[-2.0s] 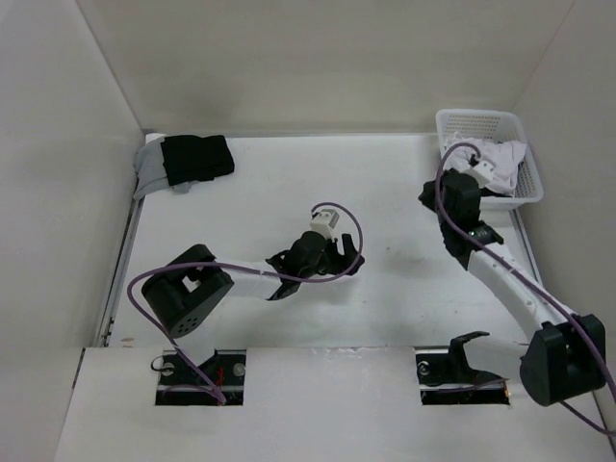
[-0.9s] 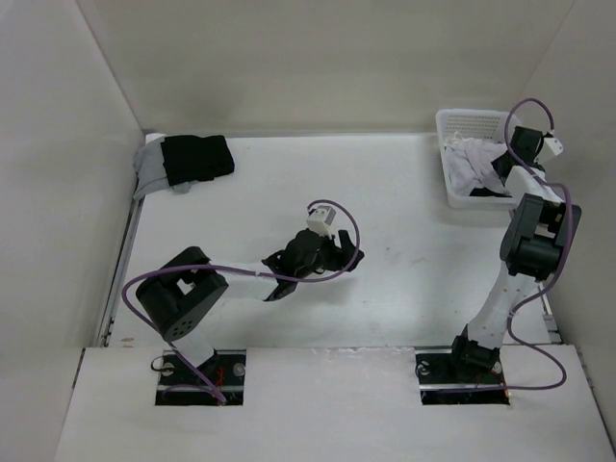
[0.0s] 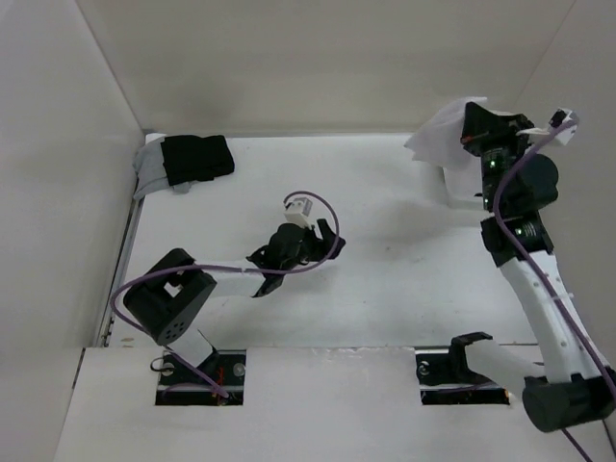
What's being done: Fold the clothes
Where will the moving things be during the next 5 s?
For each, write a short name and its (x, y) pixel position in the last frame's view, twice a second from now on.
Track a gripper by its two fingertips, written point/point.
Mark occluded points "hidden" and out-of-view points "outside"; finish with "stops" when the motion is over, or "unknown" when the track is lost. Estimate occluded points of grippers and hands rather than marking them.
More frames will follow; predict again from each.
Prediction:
white tank top: (454, 146) (341, 277) (333, 286) (333, 287) (333, 287) (340, 272) (350, 249) (337, 235) (307, 235) (308, 236) (313, 235)
robot's left gripper: (323, 239)/(343, 239) (260, 215)/(277, 205) (282, 259)/(291, 257) (291, 306)/(301, 307) (299, 331)/(312, 336) (298, 301)/(301, 301) (254, 200)/(257, 200) (249, 210)/(252, 210) (238, 237)/(241, 236) (234, 245)/(236, 244) (241, 244)/(243, 243)
robot's right gripper: (472, 102)/(472, 102) (352, 234)/(355, 234) (355, 289)/(361, 290) (365, 287)/(375, 291) (373, 281)/(386, 286) (381, 249)/(381, 249) (425, 162)/(425, 162) (402, 118)/(402, 118) (339, 147)/(348, 148) (312, 286)/(324, 285) (319, 278)/(332, 279)

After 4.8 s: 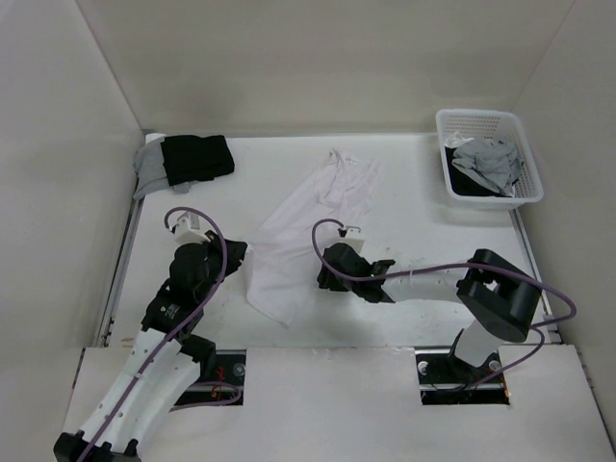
white tank top: (308, 236) (325, 234) (328, 239) (328, 240) (328, 240) (328, 240) (329, 239) (329, 238) (329, 238) (326, 225) (308, 225)
robot's left gripper: (242, 244)/(244, 243) (253, 239)/(256, 238) (246, 247)/(248, 246) (247, 248)/(249, 246) (249, 247)/(251, 245) (250, 250)/(253, 248) (251, 254)/(253, 253) (251, 259)/(253, 258) (252, 260)/(254, 258) (248, 240)/(251, 239) (161, 169)/(163, 169)
robot's right gripper: (320, 278)/(332, 278) (352, 256)/(352, 256) (353, 259)/(358, 259) (337, 313)/(344, 313) (338, 300)/(347, 301) (339, 290)/(351, 292) (349, 253)/(357, 256) (354, 275)/(360, 277) (355, 288)/(360, 289) (366, 271)/(366, 271) (432, 193)/(432, 193)

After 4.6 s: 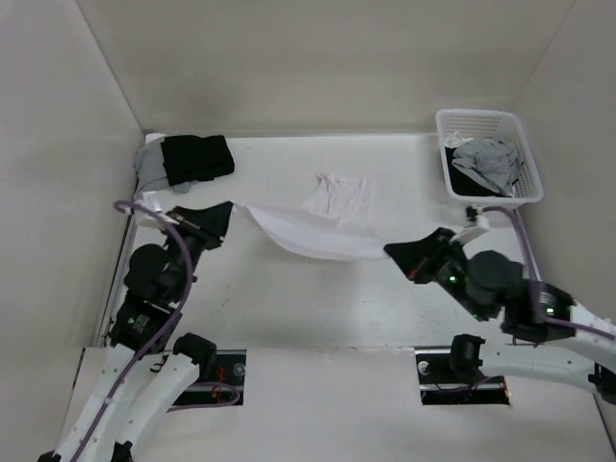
white tank top: (325, 221) (305, 225) (295, 215) (307, 85) (312, 192) (299, 255) (300, 246) (301, 226) stops
robot's left gripper: (227, 203)/(229, 202) (165, 154)/(167, 153) (225, 114)/(227, 112) (186, 69)/(188, 67) (237, 229)/(239, 228) (229, 275)/(231, 273) (237, 214)/(239, 212) (246, 167)/(252, 161) (245, 220)/(257, 212) (226, 259)/(237, 248) (232, 254)/(238, 248)
robot's right gripper: (385, 243)/(385, 243) (424, 173)/(424, 173) (358, 101)/(358, 101) (407, 42)/(407, 42) (375, 255)/(375, 255) (372, 329)/(372, 329) (375, 228)/(375, 228) (363, 178)/(364, 178) (347, 232)/(347, 232) (349, 262)/(359, 264) (349, 261)/(355, 262)

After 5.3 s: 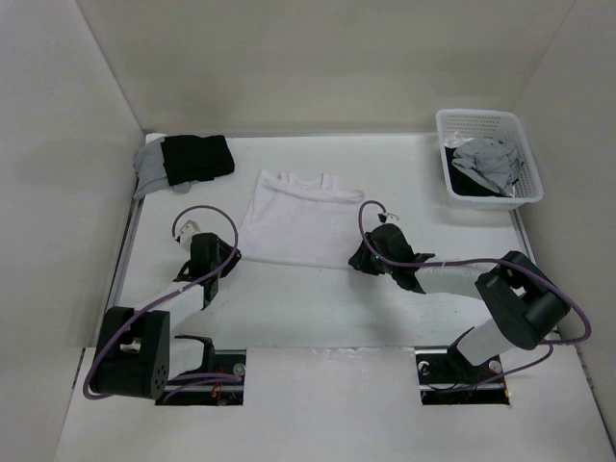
white tank top: (301, 222) (301, 227) (301, 232) (303, 263) (307, 298) (317, 267) (319, 264) (319, 274) stops
robot's left gripper: (229, 257)/(236, 250) (231, 257)/(235, 253) (230, 239)/(231, 237) (180, 223)/(181, 222) (222, 238)/(224, 237) (249, 203)/(251, 202) (239, 234)/(240, 232) (238, 276)/(241, 274) (255, 263)/(260, 259) (293, 268)/(300, 266) (284, 250)/(290, 247)
robot's right gripper: (350, 261)/(355, 262) (351, 262)/(354, 263) (357, 258)/(357, 258) (394, 273)/(394, 273) (389, 251)/(389, 251) (382, 211)/(382, 211) (387, 256)/(387, 256) (383, 286)/(384, 286) (384, 278)/(396, 286) (377, 275)/(384, 279) (380, 275)/(380, 275)

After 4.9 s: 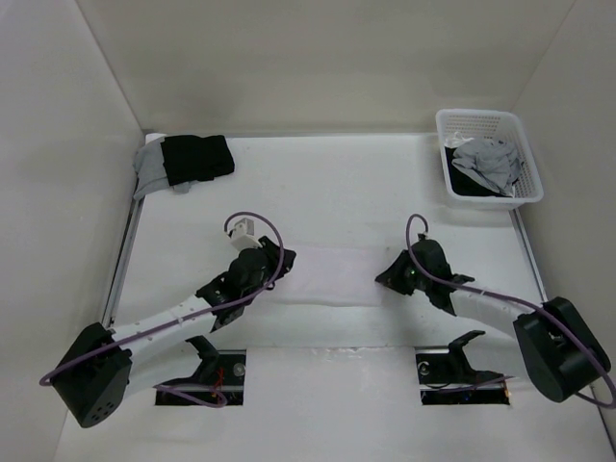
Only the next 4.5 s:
white tank top: (323, 275) (321, 275) (305, 274) (302, 274) (302, 274) (302, 272) (302, 273) (309, 272) (328, 270) (342, 268)
robot's left gripper: (287, 254)/(293, 252) (280, 247)/(286, 244) (247, 231)/(252, 227) (250, 236)/(256, 232) (284, 260)/(293, 256) (276, 276)/(286, 270) (254, 282)/(274, 271) (297, 265)/(301, 264) (322, 252)/(324, 252) (276, 259)/(303, 250)
robot's right gripper: (377, 279)/(378, 280) (379, 260)/(379, 260) (297, 249)/(297, 249) (282, 265)/(284, 264) (316, 259)/(316, 259) (310, 256)/(310, 256) (310, 239)/(320, 241) (324, 245)/(335, 246) (350, 244)/(360, 246) (350, 249)/(363, 252)

